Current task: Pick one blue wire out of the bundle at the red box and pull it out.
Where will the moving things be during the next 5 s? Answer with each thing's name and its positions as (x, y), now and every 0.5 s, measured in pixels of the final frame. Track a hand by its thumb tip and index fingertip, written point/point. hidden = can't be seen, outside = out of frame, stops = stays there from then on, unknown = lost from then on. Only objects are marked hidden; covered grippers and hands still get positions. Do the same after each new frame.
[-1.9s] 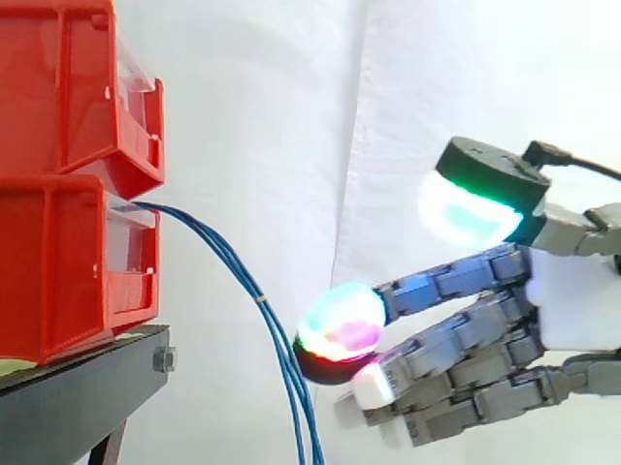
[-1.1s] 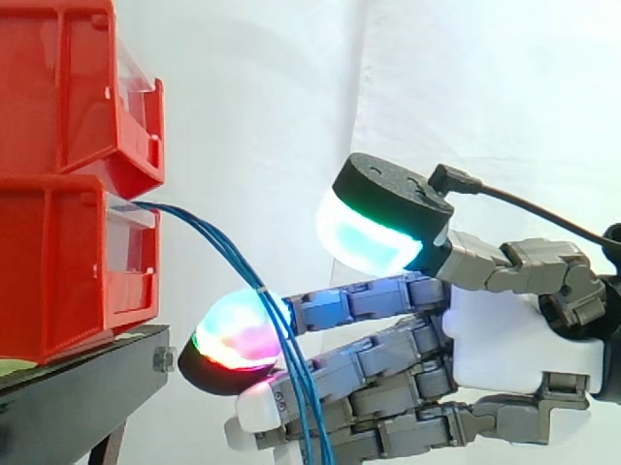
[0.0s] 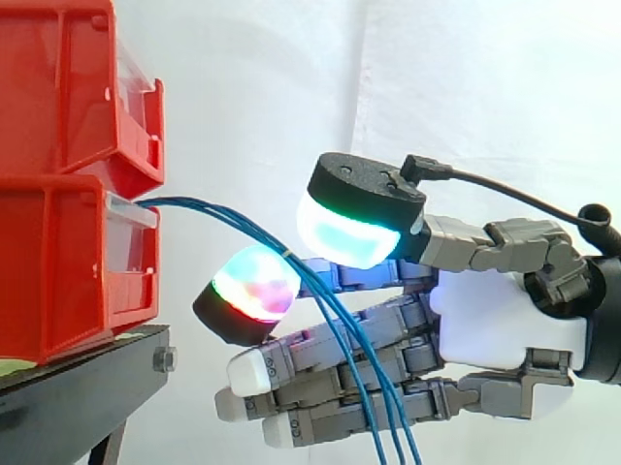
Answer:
bundle of blue wires: (310, 279) (309, 279) (308, 279) (307, 277) (317, 274) (329, 271) (341, 263) (346, 259) (346, 256) (352, 257) (345, 261)
five-fingered robot hand: (328, 252)/(270, 257) (324, 262)/(278, 262) (319, 271)/(283, 265) (317, 269)/(282, 264) (330, 268)/(296, 263) (350, 274)/(315, 270) (354, 257)/(324, 261) (358, 249)/(328, 256) (359, 251)/(329, 252) (359, 277)/(330, 253) (354, 251)/(324, 262)

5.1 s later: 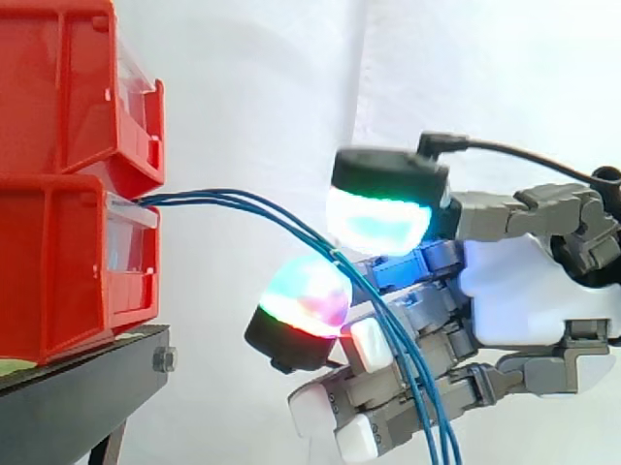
bundle of blue wires: (343, 263) (347, 260) (347, 257) (351, 248) (358, 242) (366, 236) (372, 235) stops
five-fingered robot hand: (353, 243)/(322, 264) (357, 236)/(325, 260) (354, 245)/(322, 251) (348, 226)/(317, 234) (355, 221)/(321, 225) (362, 216)/(325, 215) (358, 212)/(326, 213) (362, 215)/(327, 214) (371, 223)/(328, 214) (366, 221)/(329, 217) (365, 219)/(330, 217)

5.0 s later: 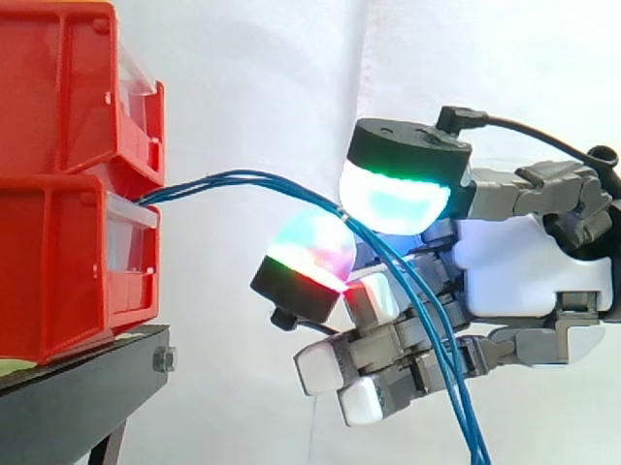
bundle of blue wires: (371, 239) (371, 240) (365, 244) (362, 249) (363, 249) (368, 244) (371, 240) (373, 238) (375, 235) (383, 225) (387, 226)
five-fingered robot hand: (365, 219)/(330, 217) (372, 225)/(331, 217) (373, 236)/(328, 222) (370, 240)/(324, 230) (366, 236)/(323, 231) (372, 232)/(328, 224) (369, 223)/(332, 222) (363, 213)/(335, 222) (357, 203)/(338, 222) (370, 202)/(339, 208) (389, 211)/(336, 203)

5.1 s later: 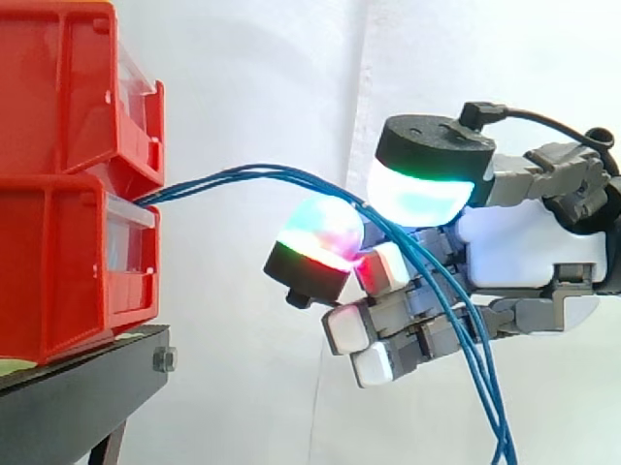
bundle of blue wires: (387, 227) (404, 215) (404, 214) (407, 211) (421, 200) (423, 205) (425, 206) (427, 203) (422, 210) (412, 215) (413, 214)
five-fingered robot hand: (393, 213)/(336, 202) (372, 163)/(357, 199) (383, 178)/(357, 198) (393, 188)/(360, 195) (393, 176)/(375, 188) (401, 184)/(377, 195) (409, 185)/(378, 198) (404, 179)/(382, 196) (406, 190)/(378, 201) (419, 206)/(374, 205) (411, 201)/(375, 204)

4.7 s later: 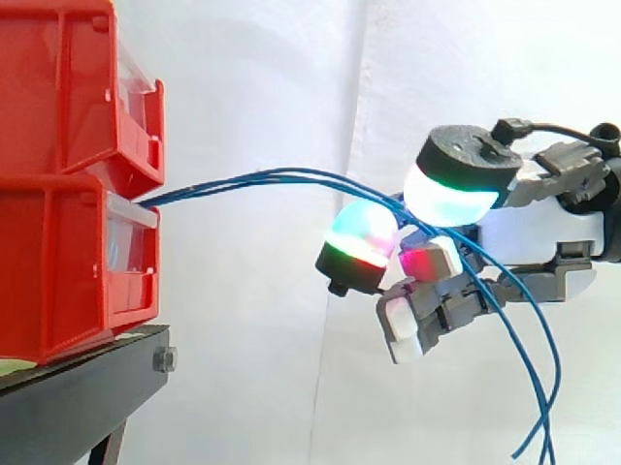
bundle of blue wires: (408, 216) (417, 212) (415, 217) (412, 223) (408, 226) (410, 228) (421, 218) stops
five-fingered robot hand: (426, 212)/(374, 205) (401, 194)/(376, 203) (397, 199)/(371, 206) (394, 203)/(366, 209) (392, 204)/(369, 213) (402, 212)/(369, 217) (401, 201)/(370, 207) (406, 198)/(373, 200) stops

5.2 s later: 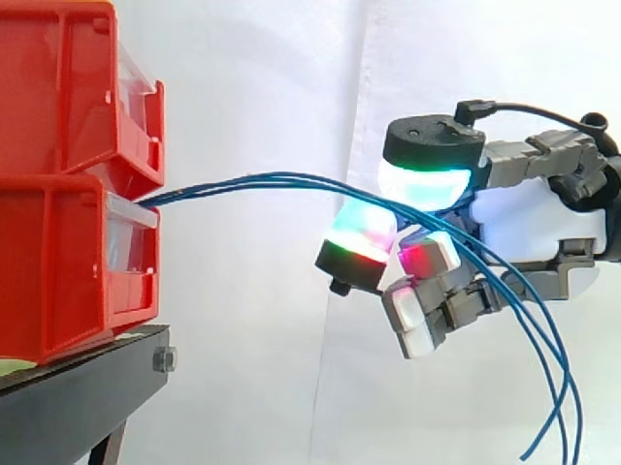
bundle of blue wires: (420, 215) (429, 208) (437, 201) (439, 196) (441, 190) (442, 190) (444, 187) (447, 170) (448, 140) (448, 132) (444, 158)
five-fingered robot hand: (404, 200)/(373, 202) (405, 191)/(379, 198) (406, 182)/(384, 194) (407, 172)/(385, 188) (408, 162)/(386, 183) (413, 154)/(387, 183) (414, 167)/(391, 178) (421, 150)/(397, 157) (425, 116)/(395, 115) (428, 105)/(395, 101) (433, 136)/(401, 137)

